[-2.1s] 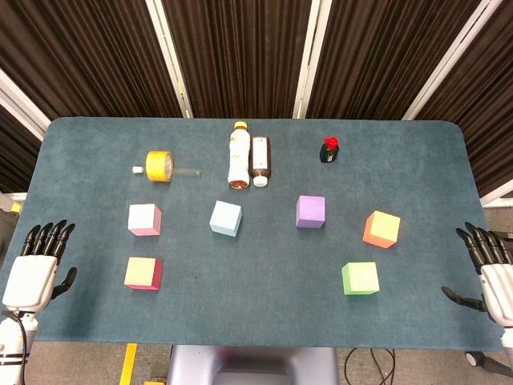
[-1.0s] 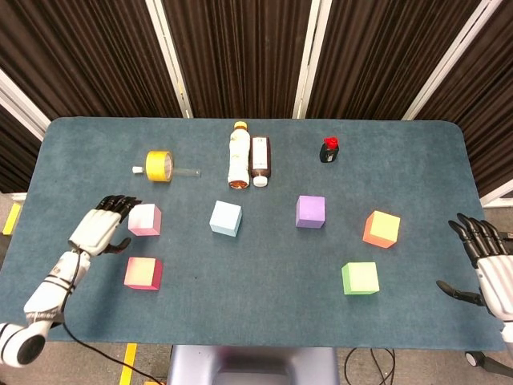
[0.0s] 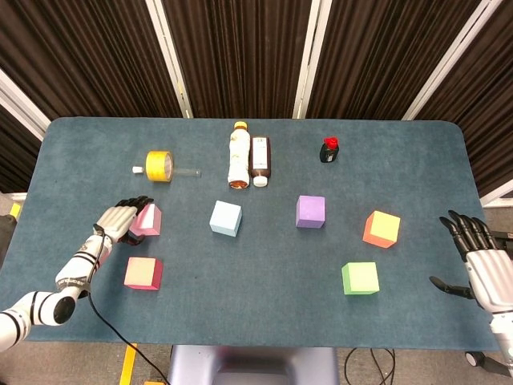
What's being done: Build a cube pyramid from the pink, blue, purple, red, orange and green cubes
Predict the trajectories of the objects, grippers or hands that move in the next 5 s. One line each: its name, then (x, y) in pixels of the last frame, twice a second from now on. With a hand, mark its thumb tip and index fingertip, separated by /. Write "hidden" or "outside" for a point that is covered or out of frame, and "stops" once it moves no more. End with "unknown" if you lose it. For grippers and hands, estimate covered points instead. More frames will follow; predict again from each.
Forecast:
pink cube: (146, 220) (163, 217) (188, 212) (204, 217) stops
left robot hand: (142, 238)/(153, 201) (163, 229)/(172, 199) (188, 223)/(199, 193) (204, 228)/(216, 199) (204, 230)/(215, 201) (208, 230)/(219, 201) (209, 229)/(221, 200) (208, 230)/(223, 196) (205, 230)/(220, 195) stops
right robot hand: (430, 278)/(440, 217) (433, 279)/(443, 220) (438, 282)/(450, 222) (441, 282)/(455, 222) (443, 282)/(457, 223) (446, 283)/(462, 224) (448, 284)/(465, 224) (446, 283)/(462, 223) stops

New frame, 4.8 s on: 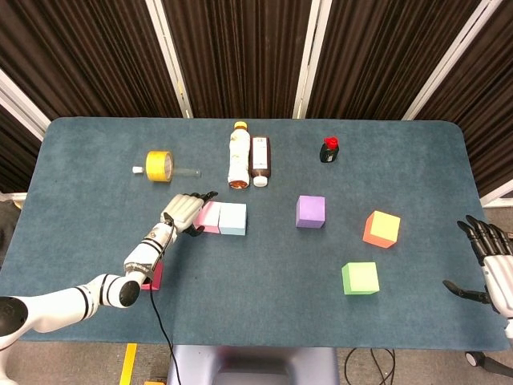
purple cube: (310, 212) (310, 212) (310, 212) (310, 212) (310, 212) (310, 212) (310, 212) (310, 212) (310, 212) (309, 211) (297, 211)
left robot hand: (203, 227)/(217, 193) (205, 228)/(218, 193) (207, 229)/(220, 195) (194, 228)/(209, 193) (189, 223)/(205, 189) (197, 218)/(213, 184) (182, 217)/(196, 181) (142, 227)/(153, 187) (129, 236)/(139, 194) (126, 239)/(135, 197) (125, 240)/(133, 198)
right robot hand: (444, 282)/(458, 222) (446, 281)/(460, 221) (446, 281)/(461, 221) (446, 282)/(460, 222) (444, 282)/(458, 222) (442, 281)/(455, 222) (417, 273)/(422, 215) (360, 248)/(353, 194) (325, 230)/(318, 188) (313, 224)/(308, 190) (301, 223)/(298, 192)

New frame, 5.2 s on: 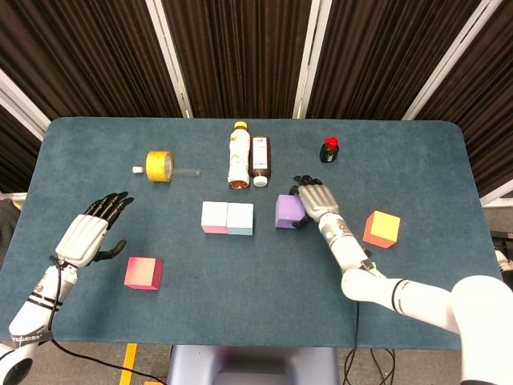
purple cube: (289, 212) (270, 219) (267, 219) (266, 219) (265, 220) (265, 219) (265, 219) (263, 219) stops
left robot hand: (125, 241)/(133, 198) (122, 244)/(130, 202) (122, 245)/(130, 203) (123, 245)/(131, 204) (123, 246)/(131, 204) (123, 246)/(131, 205) (123, 246)/(131, 205) (122, 247)/(130, 205) (121, 248)/(129, 207) (123, 259)/(133, 218) (126, 281)/(140, 240)
right robot hand: (293, 224)/(290, 192) (274, 231)/(270, 200) (270, 232)/(267, 201) (269, 232)/(266, 201) (267, 233)/(263, 199) (270, 232)/(263, 190) (290, 225)/(283, 181) (284, 225)/(275, 182) (278, 228)/(268, 185) (295, 225)/(288, 181) (338, 221)/(334, 172)

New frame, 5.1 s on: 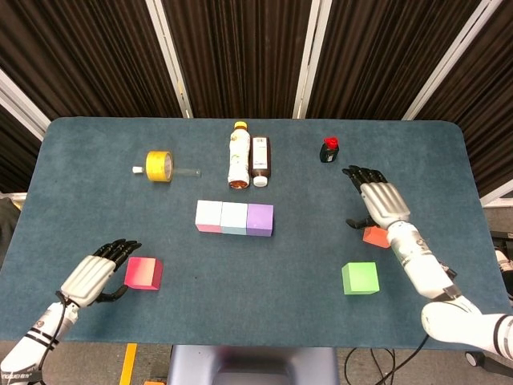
red cube: (143, 274) (144, 273) (154, 260) (185, 227) (213, 211) (220, 208) stops
left robot hand: (127, 286)/(141, 245) (135, 290)/(150, 251) (148, 273)/(161, 238) (178, 240)/(191, 209) (208, 222)/(221, 192) (216, 217)/(229, 189) (216, 218)/(228, 189) (215, 218)/(227, 190) (215, 218)/(227, 190) (216, 218)/(228, 187) (215, 220)/(229, 186)
right robot hand: (347, 221)/(343, 170) (358, 228)/(355, 178) (369, 229)/(368, 178) (385, 231)/(386, 179) (391, 232)/(394, 180) (394, 231)/(398, 180) stops

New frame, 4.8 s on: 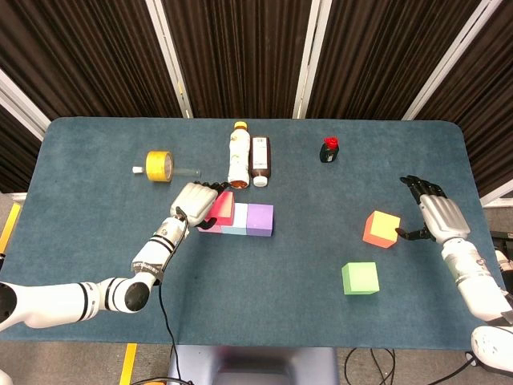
orange cube: (382, 229) (382, 229) (382, 229) (382, 229) (382, 229) (382, 229) (382, 229) (366, 220) (305, 211) (267, 211) (255, 209)
left robot hand: (216, 218)/(228, 184) (214, 224)/(231, 188) (212, 225)/(230, 188) (186, 214)/(200, 171) (147, 221)/(154, 176) (139, 235)/(145, 192) (136, 241)/(143, 197) (123, 238)/(127, 194) (114, 247)/(120, 203) (112, 253)/(117, 211) (111, 255)/(114, 212)
right robot hand: (397, 229)/(401, 179) (395, 229)/(400, 179) (396, 229)/(402, 179) (399, 241)/(402, 191) (398, 244)/(401, 199) (389, 241)/(390, 205) (384, 242)/(386, 211) (371, 234)/(368, 201) (312, 225)/(305, 189) (272, 225)/(266, 189) (259, 223)/(256, 186)

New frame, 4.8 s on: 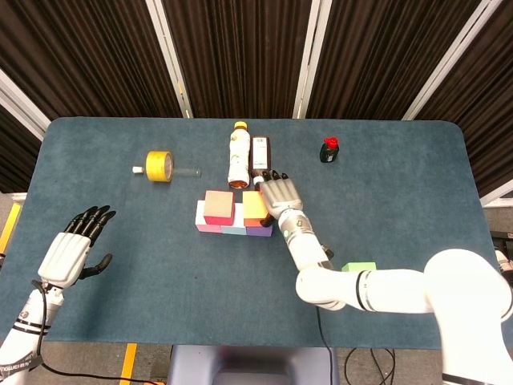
orange cube: (257, 209) (251, 209) (248, 208) (247, 209) stops
right robot hand: (262, 223)/(257, 186) (255, 222)/(253, 185) (252, 221)/(252, 184) (251, 222)/(250, 185) (250, 222)/(249, 185) (250, 222)/(249, 185) (249, 223)/(249, 186) stops

